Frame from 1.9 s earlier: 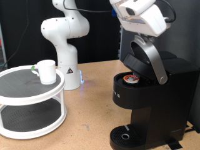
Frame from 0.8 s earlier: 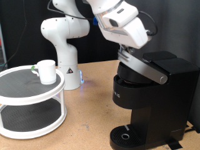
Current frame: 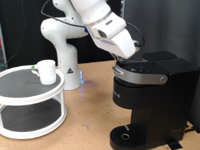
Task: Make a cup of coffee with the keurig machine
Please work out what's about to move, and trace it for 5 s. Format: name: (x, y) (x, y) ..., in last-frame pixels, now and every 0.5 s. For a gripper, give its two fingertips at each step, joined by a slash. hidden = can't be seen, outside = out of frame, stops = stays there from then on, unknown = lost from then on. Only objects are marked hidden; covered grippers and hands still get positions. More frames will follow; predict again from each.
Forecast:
gripper: (122, 60)/(122, 60) (120, 62)/(120, 62) (116, 68)/(116, 68) (117, 68)/(117, 68) (121, 59)/(120, 59) (122, 49)/(122, 49) (105, 47)/(105, 47) (101, 50)/(100, 50) (90, 45)/(90, 45) (81, 43)/(81, 43) (74, 38)/(74, 38)

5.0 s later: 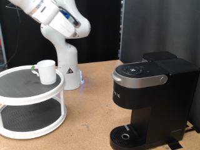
gripper: (74, 38)/(74, 38) (71, 34)/(71, 34) (69, 33)/(69, 33) (59, 30)/(59, 30) (55, 28)/(55, 28) (45, 28)/(45, 28) (39, 30)/(39, 30) (36, 31)/(36, 31) (33, 33)/(33, 33) (34, 37)/(34, 37) (31, 45)/(31, 45)

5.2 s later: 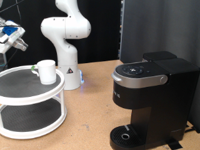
white mug with green-taped handle: (46, 72) (46, 72) (46, 72) (46, 72) (46, 72) (46, 72) (46, 72) (45, 72) (44, 71) (45, 68) (43, 57)
gripper: (28, 46)/(28, 46) (27, 49)/(27, 49) (28, 54)/(28, 54) (30, 58)/(30, 58) (31, 65)/(33, 62) (30, 69)/(35, 62) (33, 72)/(38, 63) (32, 72)/(36, 63) (32, 70)/(34, 66) (32, 68)/(32, 67) (32, 65)/(33, 64)

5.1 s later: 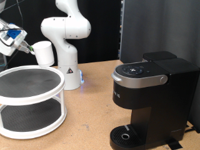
white mug with green-taped handle: (43, 54) (49, 57) (62, 62) (76, 68) (81, 71) (87, 80) (92, 90) (95, 101) (97, 108) (98, 110) (99, 108)
gripper: (32, 62)/(33, 62) (30, 52)/(30, 51) (37, 55)/(38, 55) (53, 61)/(53, 61) (65, 66)/(66, 65) (67, 69)/(68, 68) (75, 77)/(75, 76) (80, 87)/(80, 86) (82, 97)/(83, 96) (85, 102)/(85, 101) (85, 102)/(85, 101)

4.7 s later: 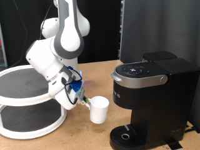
white mug with green-taped handle: (98, 109) (100, 108) (100, 107) (102, 109) (104, 112) (107, 114) (114, 115) (119, 118) (122, 121) (123, 123) (123, 126)
gripper: (85, 102)/(85, 102) (85, 102)/(85, 101) (86, 101)/(87, 100) (86, 100)/(86, 99) (85, 102)/(85, 101) (87, 107)/(87, 106) (94, 107)/(94, 106) (100, 108)/(100, 107) (105, 111)/(105, 110) (107, 114)/(107, 113) (108, 115)/(108, 114)

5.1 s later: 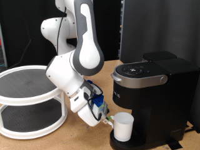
gripper: (108, 115)/(108, 114) (107, 120)/(108, 112) (101, 117)/(101, 104) (98, 108)/(98, 95) (98, 97)/(97, 85) (92, 82)/(92, 70) (87, 63)/(88, 54) (79, 50)/(81, 41) (89, 46)/(90, 38) (107, 37)/(105, 32) (108, 41)/(101, 37)

